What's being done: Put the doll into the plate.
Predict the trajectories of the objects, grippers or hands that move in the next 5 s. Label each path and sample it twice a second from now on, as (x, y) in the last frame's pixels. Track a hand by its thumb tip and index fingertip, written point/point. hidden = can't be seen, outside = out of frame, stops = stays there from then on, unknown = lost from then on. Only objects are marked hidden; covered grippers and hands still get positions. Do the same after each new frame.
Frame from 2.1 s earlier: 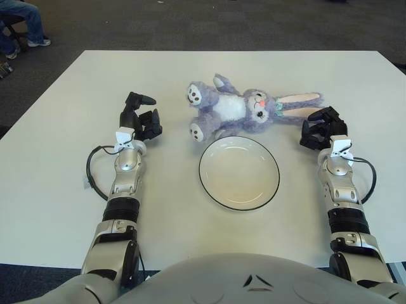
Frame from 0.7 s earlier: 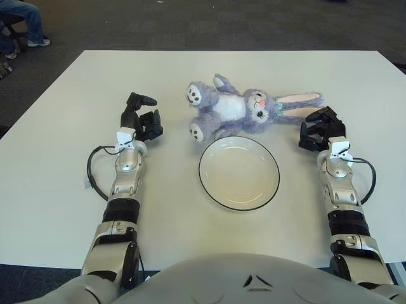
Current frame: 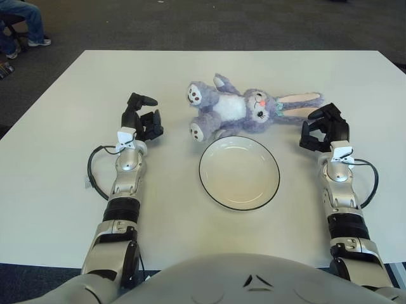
left robot hand: (157, 110)/(157, 104) (158, 110)/(158, 104) (158, 110)/(159, 104) (159, 111)/(160, 105) (160, 111)/(160, 105) (160, 111)/(161, 105) (162, 111)/(163, 105) stops
right robot hand: (305, 122)/(308, 117) (300, 118)/(305, 112) (290, 116)/(300, 97) (283, 118)/(296, 82) (279, 119)/(289, 74) (275, 120)/(282, 66) (274, 122)/(269, 67) (270, 122)/(259, 69) (265, 123)/(252, 72) (260, 123)/(246, 74) (256, 124)/(242, 78)

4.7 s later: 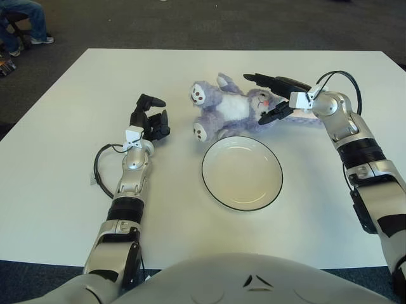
purple plush rabbit doll: (244, 109) (245, 108) (246, 107) (246, 106) (247, 105) (247, 105) (247, 104) (246, 104) (248, 105) (249, 105) (252, 102)
right robot hand: (258, 123)/(243, 75) (255, 125)/(242, 80) (252, 127)/(241, 85) (252, 129)/(242, 86) (252, 130)/(244, 87) (251, 129)/(244, 90) (250, 128)/(245, 93) (252, 126)/(249, 96) (255, 126)/(250, 97) (256, 126)/(250, 97) (259, 123)/(254, 94)

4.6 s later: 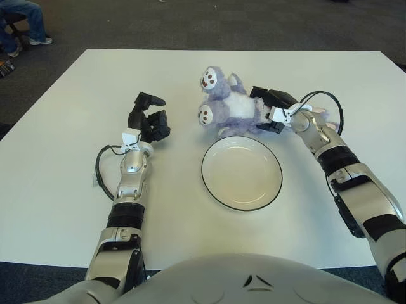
purple plush rabbit doll: (249, 105) (253, 102) (256, 98) (260, 94) (264, 86) (266, 79) (264, 88) (262, 100) (260, 114) (257, 129) (255, 136)
right robot hand: (256, 126)/(251, 97) (260, 123)/(255, 93) (264, 119)/(260, 88) (268, 116)/(265, 84) (271, 108)/(270, 74) (273, 103)/(273, 66) (273, 112)/(271, 73) (271, 126)/(268, 85) (270, 137)/(265, 97) (269, 149)/(260, 110) (269, 155)/(257, 115)

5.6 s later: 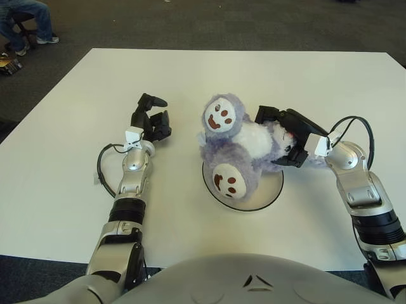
right robot hand: (271, 162)/(256, 123) (271, 164)/(256, 124) (269, 164)/(255, 123) (266, 162)/(251, 120) (265, 165)/(245, 113) (265, 165)/(244, 105) (270, 165)/(247, 101) (278, 161)/(254, 95) (286, 155)/(262, 85) stops

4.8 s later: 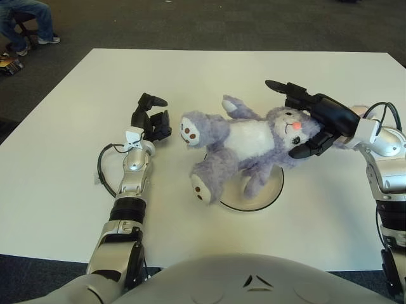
purple plush rabbit doll: (258, 142) (257, 146) (253, 161) stops
left robot hand: (167, 111)/(167, 104) (167, 111)/(167, 104) (166, 110)/(167, 104) (166, 110)/(167, 104) (166, 110)/(167, 104) (166, 110)/(167, 103) (165, 110)/(166, 103) (164, 109)/(164, 102) (162, 109)/(162, 101) (160, 108)/(160, 100) (160, 108)/(160, 99)
right robot hand: (289, 154)/(265, 82) (287, 155)/(264, 85) (288, 157)/(263, 87) (287, 157)/(260, 87) (286, 157)/(258, 88) (289, 149)/(266, 81) (292, 141)/(280, 74) (300, 133)/(299, 70) (311, 125)/(322, 67) (322, 117)/(344, 65) (334, 101)/(363, 59)

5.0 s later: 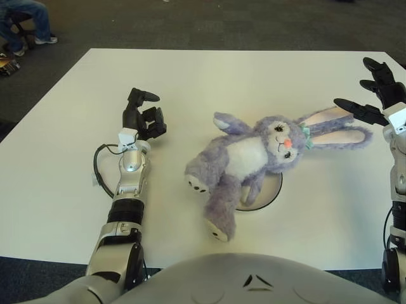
right robot hand: (334, 101)/(363, 59) (348, 101)/(367, 85) (352, 103)/(363, 96) (349, 112)/(360, 106) (346, 121)/(357, 116) (337, 132)/(350, 114) (329, 140)/(342, 107) (325, 143)/(333, 105) (320, 144)/(325, 104) (315, 144)/(318, 105) (310, 144)/(315, 112)

